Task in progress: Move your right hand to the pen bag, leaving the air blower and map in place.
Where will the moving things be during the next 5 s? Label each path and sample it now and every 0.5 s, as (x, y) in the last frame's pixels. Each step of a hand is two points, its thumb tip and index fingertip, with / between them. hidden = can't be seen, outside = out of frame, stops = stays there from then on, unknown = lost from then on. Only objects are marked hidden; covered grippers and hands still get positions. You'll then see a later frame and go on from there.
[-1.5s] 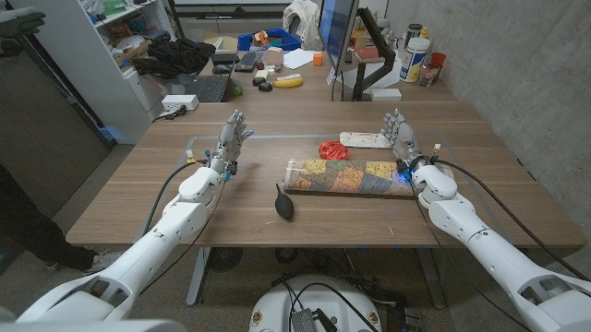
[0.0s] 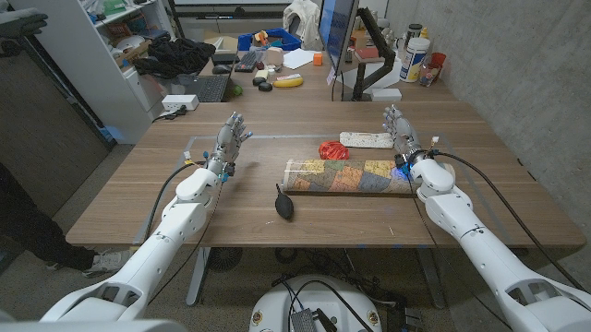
right robot hand: (383, 126)/(393, 105) (384, 122)/(392, 101) (386, 118)/(391, 98) (387, 113)/(390, 94) (386, 109)/(387, 91) (385, 105)/(384, 87) (383, 101)/(380, 84) (380, 97)/(376, 81) (377, 93)/(372, 79) (373, 90)/(368, 77) (370, 91)/(363, 76)

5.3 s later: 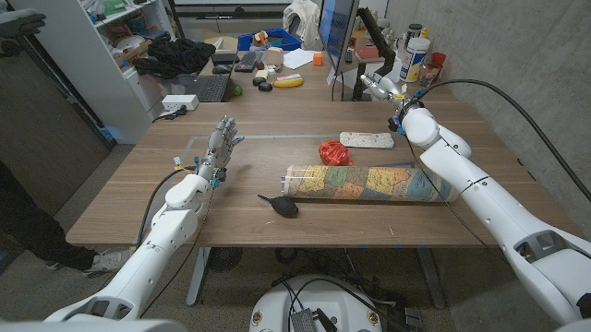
right robot hand: (368, 91)/(361, 77) (366, 92)/(357, 78) (364, 94)/(355, 81) (363, 96)/(353, 84) (363, 98)/(351, 87) (363, 100)/(351, 90) (363, 102)/(352, 94) (364, 103)/(354, 98) (365, 105)/(355, 101) (366, 107)/(356, 104) (367, 109)/(356, 107)

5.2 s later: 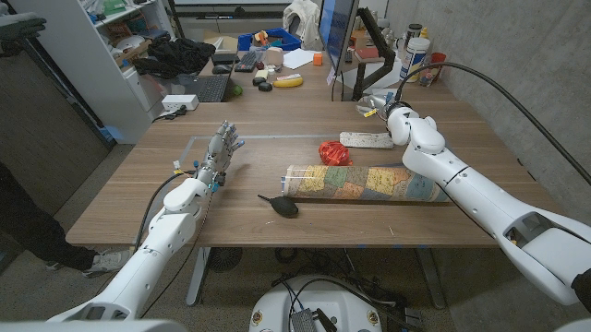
right robot hand: (368, 110)/(356, 108) (368, 112)/(356, 110) (368, 113)/(357, 112) (368, 113)/(356, 113) (368, 115)/(356, 115) (368, 117)/(356, 117) (367, 118)/(355, 118) stops
gloved human hand: (19, 51)/(46, 27) (19, 51)/(47, 27) (19, 51)/(47, 27) (19, 51)/(47, 27) (15, 56)/(49, 28) (10, 65)/(51, 30) (13, 67)/(52, 31) (14, 68)/(53, 31) (16, 70)/(53, 31) stops

